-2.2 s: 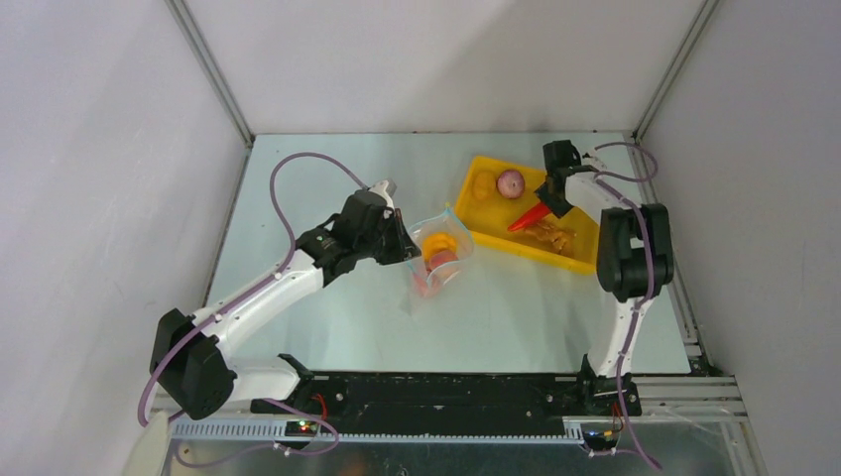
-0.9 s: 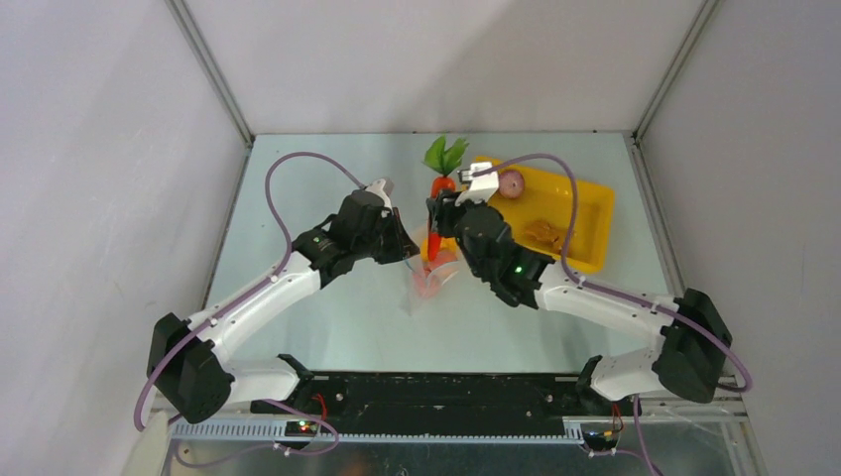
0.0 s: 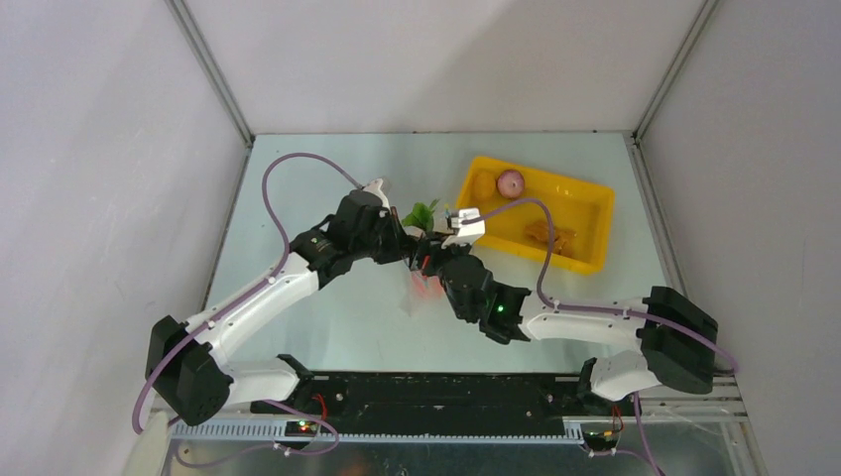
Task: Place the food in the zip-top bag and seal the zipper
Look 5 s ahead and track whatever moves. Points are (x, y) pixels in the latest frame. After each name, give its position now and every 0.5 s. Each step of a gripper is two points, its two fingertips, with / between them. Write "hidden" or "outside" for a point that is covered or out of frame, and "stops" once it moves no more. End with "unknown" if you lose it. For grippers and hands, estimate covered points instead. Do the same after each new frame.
clear zip-top bag: (432, 262) (435, 260) (436, 260) (436, 260) (435, 261) (434, 263) (428, 264) (417, 267) stops
toy carrot with green leaves: (423, 249) (436, 277) (439, 277) (440, 276) (439, 278) (438, 279) (431, 281) (418, 284) stops
right gripper: (414, 252)/(430, 260) (424, 233)/(437, 266) (471, 217)/(486, 244) (518, 227)/(542, 240) (535, 232)/(559, 248) (528, 226)/(556, 246) (526, 213)/(554, 237) (527, 203)/(553, 222) (524, 205)/(551, 216) (522, 203)/(545, 220) (523, 202)/(542, 223)

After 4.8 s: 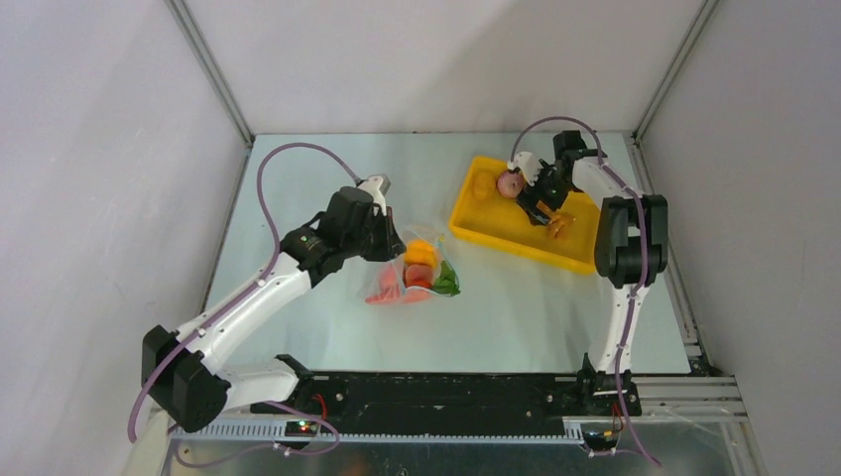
clear zip-top bag: (413, 267) (411, 267) (412, 265) (413, 265) (413, 266) (412, 266) (412, 267) (413, 267) (410, 263) (398, 249) (397, 248)
toy carrot with green leaves: (413, 285) (411, 287) (412, 283) (414, 285) (414, 285) (413, 286) (413, 287) (414, 287) (412, 283) (400, 266) (400, 263)
knobbly golden-brown food piece: (555, 221) (557, 224) (556, 211) (505, 202) (440, 233) (421, 250) (416, 260) (410, 272) (399, 269) (378, 259) (377, 259)
orange-yellow toy pepper: (419, 254) (420, 255) (420, 253) (423, 253) (423, 256) (422, 256) (422, 253) (422, 249) (415, 250) (401, 239) (401, 237)
red-pink toy fruit: (418, 276) (418, 277) (418, 274) (419, 276) (419, 278) (419, 281) (420, 283) (422, 283) (416, 277) (398, 261) (400, 256)
left gripper: (406, 247)/(405, 251) (406, 249)/(405, 252) (406, 245)/(405, 249) (409, 247)/(408, 251) (410, 249)/(409, 253) (409, 250)/(408, 254) (410, 250)/(408, 254) (411, 250)/(410, 254) (400, 239)/(398, 243) (391, 227)/(388, 231) (393, 228)/(391, 232)
right gripper: (520, 201)/(541, 222) (528, 204)/(543, 224) (535, 194)/(548, 209) (495, 192)/(511, 207) (438, 214)/(441, 234) (421, 229)/(417, 248) (421, 237)/(413, 257) (430, 233)/(415, 268) (477, 193)/(491, 214) (493, 172)/(515, 189) (495, 171)/(522, 188)

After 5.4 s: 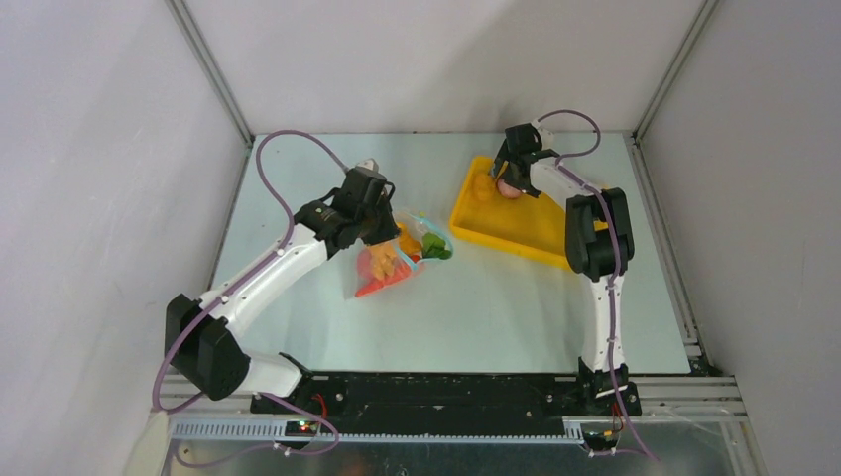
pink-purple onion: (510, 185) (509, 186) (502, 179) (431, 219) (417, 237) (417, 249) (412, 257) stops
right gripper: (494, 176)/(523, 193) (496, 179)/(521, 194) (489, 171)/(513, 187) (416, 212)/(440, 224) (402, 231)/(426, 241) (401, 244)/(426, 252) (428, 220)/(454, 230) (462, 190)/(487, 201) (469, 187)/(493, 201) (476, 185)/(499, 200) (479, 185)/(500, 199)

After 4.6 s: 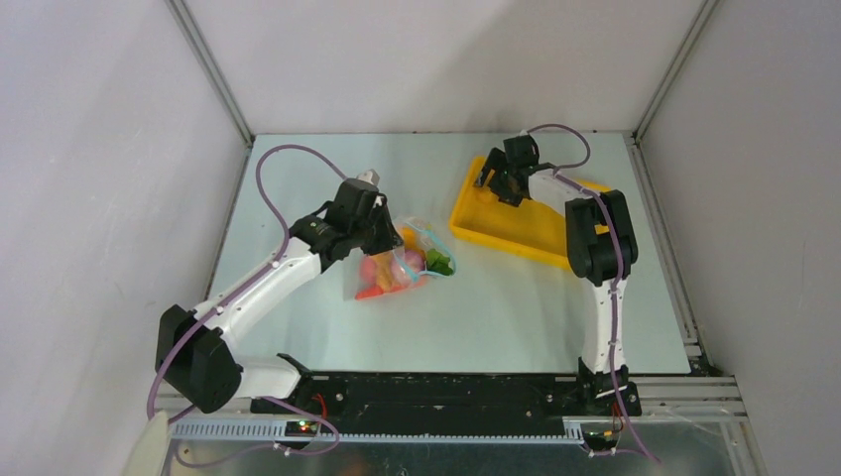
clear zip-top bag: (401, 260) (401, 260) (400, 261) (400, 262) (404, 265) (409, 268) (410, 271) (409, 270) (409, 269) (410, 268) (423, 267)
toy carrot with green leaves: (405, 279) (405, 279) (403, 279) (402, 279) (407, 281) (414, 282) (416, 282) (414, 284) (414, 283) (415, 283) (428, 287)
knobbly golden-brown food piece: (384, 272) (384, 272) (382, 273) (380, 274) (383, 277) (388, 279) (391, 281) (389, 281) (388, 280) (389, 280) (402, 290)
pink-purple onion: (411, 263) (411, 263) (410, 264) (407, 265) (408, 268) (411, 272) (413, 274) (411, 275) (410, 275) (411, 275) (417, 279)
yellow potato: (485, 189) (487, 189) (463, 201) (422, 229) (426, 239) (430, 244) (432, 245) (433, 252) stops
left gripper: (402, 242)/(399, 246) (402, 242)/(399, 246) (401, 243)/(398, 247) (400, 245)/(398, 249) (404, 246)/(402, 250) (409, 247)/(406, 251) (407, 248)/(404, 252) (406, 249)/(403, 252) (408, 249)/(405, 252) (410, 249)/(407, 253) (422, 257)/(419, 261)
right gripper: (477, 184)/(501, 200) (480, 185)/(500, 199) (464, 197)/(469, 212) (431, 227)/(423, 245) (423, 240)/(430, 254) (417, 248)/(436, 258) (415, 250)/(441, 255) (417, 246)/(444, 261) (440, 251)/(459, 264) (456, 258)/(465, 265) (457, 258)/(462, 264)

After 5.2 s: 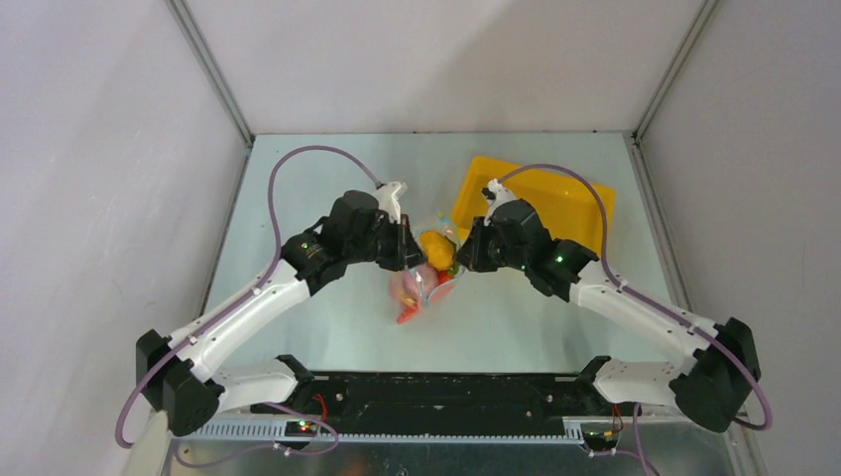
clear zip-top bag: (427, 267) (461, 276) (470, 283) (472, 283) (473, 283) (475, 283) (473, 286) (467, 291) (468, 296) (470, 302) (470, 305)
toy carrot with green leaves: (432, 288) (473, 297) (476, 302) (477, 299) (477, 298) (475, 297) (471, 299) (464, 305) (466, 309) (470, 313) (470, 316)
knobbly golden-brown food piece: (406, 293) (450, 302) (455, 305) (457, 305) (457, 305) (458, 304) (455, 307) (448, 312) hidden hidden hidden
pink-purple onion: (419, 280) (453, 287) (457, 282) (458, 281) (459, 281) (462, 281) (460, 283) (452, 288) (451, 292) (451, 295) (451, 299)
yellow potato: (438, 250) (466, 258) (477, 260) (478, 259) (478, 259) (479, 259) (477, 263) (472, 270) (474, 274) (477, 277) (477, 280)
left gripper: (426, 259)/(423, 263) (443, 260)/(440, 264) (460, 265)/(449, 277) (428, 280)/(441, 308) (432, 284)/(450, 318) (443, 289)/(450, 304) (443, 295)/(443, 299) (432, 300)/(432, 304) (434, 306)/(434, 311) (437, 314)/(437, 319) (441, 318)/(441, 322)
right gripper: (457, 258)/(461, 263) (485, 267)/(489, 272) (485, 272)/(489, 277) (490, 271)/(494, 276) (489, 270)/(494, 276) (491, 269)/(498, 277) (499, 258)/(510, 273) (512, 239)/(528, 265) (497, 237)/(519, 260) (475, 240)/(505, 257) (475, 259)/(501, 272)

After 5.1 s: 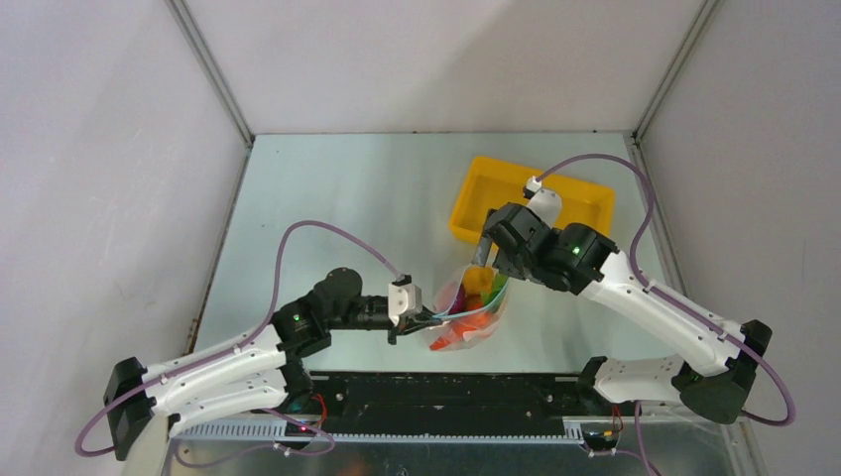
clear zip-top bag: (470, 305) (468, 305) (463, 306) (464, 290) (468, 268) (475, 286) (479, 297) stops
toy carrot with green leaves: (470, 317) (468, 318) (465, 321) (470, 300) (486, 273) (486, 281) (486, 286) stops
pink-purple onion: (451, 300) (448, 301) (445, 305) hidden hidden hidden (478, 312) stops
yellow potato: (477, 280) (473, 281) (464, 283) (463, 283) (445, 264) (455, 278) (462, 287) (462, 289) (464, 291) stops
orange-yellow toy pepper: (477, 298) (474, 298) (467, 303) (455, 323) (437, 272) (441, 291) (443, 304) (444, 307) stops
left gripper: (442, 318)/(442, 322) (444, 321)/(444, 326) (448, 320)/(448, 325) (481, 316)/(482, 322) (515, 290)/(531, 321) (437, 256)/(463, 283) (406, 250)/(431, 277) (428, 264)/(440, 289) (437, 270)/(444, 287) (444, 275)/(445, 281) (445, 277)/(445, 281)
right gripper: (476, 262)/(501, 274) (472, 263)/(490, 272) (476, 264)/(483, 269) (458, 229)/(463, 234) (438, 231)/(444, 235) (448, 254)/(453, 257) (453, 268)/(458, 270) (452, 269)/(457, 272) (463, 257)/(463, 275) (477, 239)/(470, 278) (493, 231)/(474, 274)

